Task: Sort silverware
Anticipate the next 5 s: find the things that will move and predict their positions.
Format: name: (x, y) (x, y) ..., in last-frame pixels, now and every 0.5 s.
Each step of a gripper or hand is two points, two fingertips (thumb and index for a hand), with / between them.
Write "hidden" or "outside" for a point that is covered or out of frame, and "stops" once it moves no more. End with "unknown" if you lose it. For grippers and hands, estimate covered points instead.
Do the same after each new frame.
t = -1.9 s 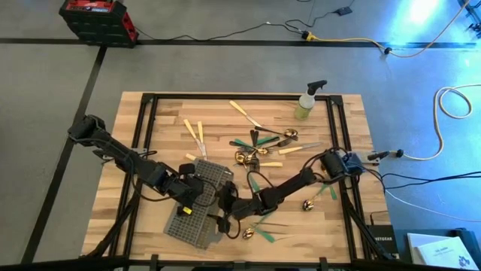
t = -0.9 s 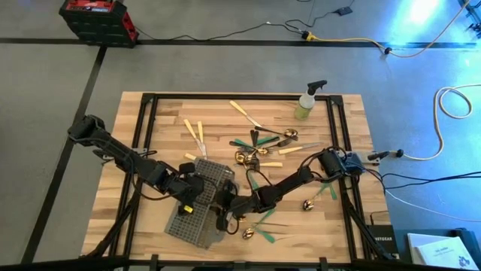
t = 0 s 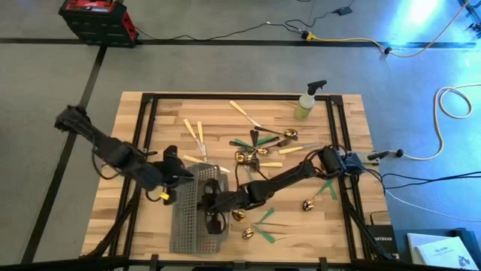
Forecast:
gray plastic cutlery basket: (199, 209) (205, 195) (206, 192) (204, 191) (204, 190) (205, 188) (207, 187) stops
robot's left gripper: (193, 176)/(193, 178) (187, 176)/(187, 178) (182, 177)/(182, 180) (171, 168)/(171, 170) (171, 178)/(170, 180) (175, 176)/(172, 185) (184, 171)/(180, 186) (185, 167)/(179, 181) (183, 170)/(178, 184) (182, 171)/(178, 185) (179, 177)/(177, 184)
robot's right gripper: (193, 206)/(193, 206) (196, 193)/(196, 193) (199, 191)/(199, 191) (196, 196)/(196, 196) (201, 198)/(201, 198) (205, 196)/(205, 196) stops

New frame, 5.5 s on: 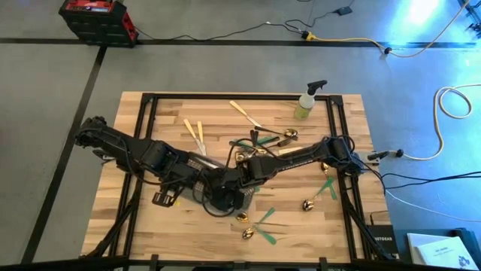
gray plastic cutlery basket: (210, 183) (210, 182) (209, 179) (209, 177) (208, 179) (207, 178) (199, 177) (191, 181) (184, 185) stops
robot's left gripper: (177, 184)/(177, 184) (175, 184)/(175, 184) (174, 184)/(174, 184) (174, 188)/(174, 188) (171, 193)/(171, 193) (171, 193)/(171, 193) (167, 189)/(167, 189) (159, 198)/(159, 198) stops
robot's right gripper: (207, 197)/(206, 196) (211, 199)/(203, 192) (225, 187)/(218, 178) (251, 187)/(248, 183) (271, 194)/(271, 194) (273, 195)/(273, 195) (271, 200)/(271, 200) stops

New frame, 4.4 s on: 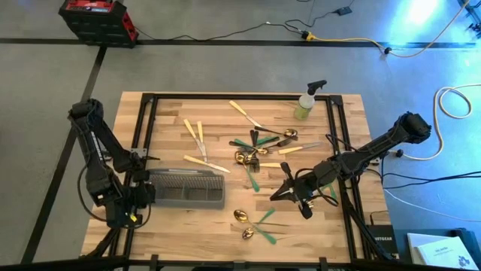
robot's left gripper: (156, 201)/(156, 201) (156, 200)/(156, 200) (156, 200)/(156, 200) (154, 201)/(154, 204) (154, 207)/(152, 214) (153, 177)/(153, 185) (154, 165)/(155, 172) (154, 169)/(155, 176) (157, 178)/(157, 185) stops
robot's right gripper: (270, 200)/(270, 200) (270, 200)/(270, 200) (270, 200)/(270, 200) (270, 200)/(270, 200) (265, 192)/(265, 192) (237, 211)/(237, 211) (219, 212)/(219, 212) (219, 203)/(219, 203) (219, 193)/(219, 193) (217, 184)/(217, 184) (216, 182)/(216, 182)

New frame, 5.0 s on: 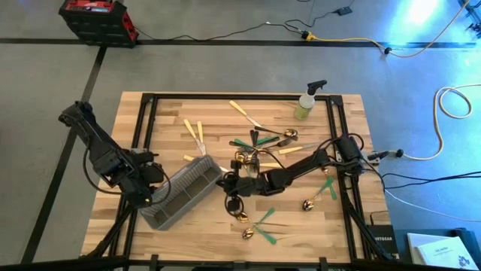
robot's left gripper: (159, 180)/(159, 187) (162, 181)/(161, 189) (160, 176)/(160, 184) (161, 163)/(161, 171) (180, 155)/(182, 163) (179, 148)/(180, 156) (177, 145)/(178, 150) (178, 131)/(179, 133) (194, 116)/(194, 116) (206, 103)/(206, 103) (208, 87)/(208, 87)
robot's right gripper: (216, 182)/(216, 182) (216, 179)/(216, 179) (217, 182)/(217, 182) (226, 187)/(226, 187) (234, 193)/(234, 193) (234, 172)/(234, 172) (237, 170)/(237, 170) (237, 174)/(237, 174) stops

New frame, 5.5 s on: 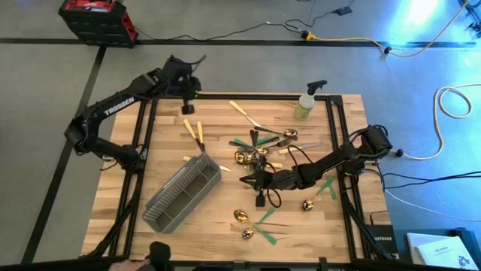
human hand: (146, 269)/(149, 260) (143, 269)/(145, 260) (150, 269)/(153, 260) (158, 268)/(162, 257) (158, 266)/(162, 254) (159, 266)/(162, 254) (159, 266)/(163, 253) (158, 267)/(162, 255) (157, 268)/(161, 256) (158, 268)/(162, 255) (157, 269)/(160, 259)
robot's left gripper: (200, 93)/(200, 93) (186, 105)/(186, 105) (190, 112)/(189, 114) (193, 120)/(189, 128) (191, 121)/(186, 130) (194, 120)/(189, 129) (194, 120)/(190, 129) (193, 121)/(189, 130) (193, 122)/(188, 131) (192, 125)/(187, 133) (188, 129)/(186, 133)

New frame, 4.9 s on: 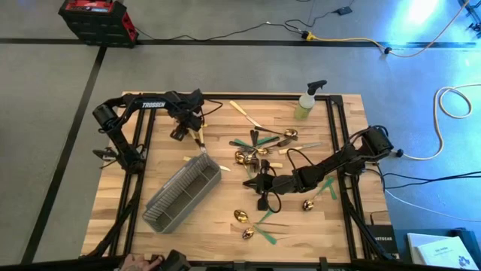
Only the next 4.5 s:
yellow-handled knife: (195, 138) (200, 137) (201, 137) (201, 139) (201, 141) (203, 143) (211, 131) (222, 123) (234, 126) (239, 152)
yellow-handled knife: (202, 141) (209, 140) stops
human hand: (158, 269)/(161, 258) (155, 269)/(158, 264) (152, 269)/(157, 268) outside outside outside outside outside outside outside
robot's left gripper: (189, 128)/(186, 133) (187, 131)/(185, 133) (186, 131)/(185, 133) (184, 135)/(182, 137) (184, 135)/(183, 137) (185, 134)/(184, 136) (193, 125)/(192, 128) (207, 123)/(207, 125) (227, 127)/(227, 130) (225, 143)/(225, 143)

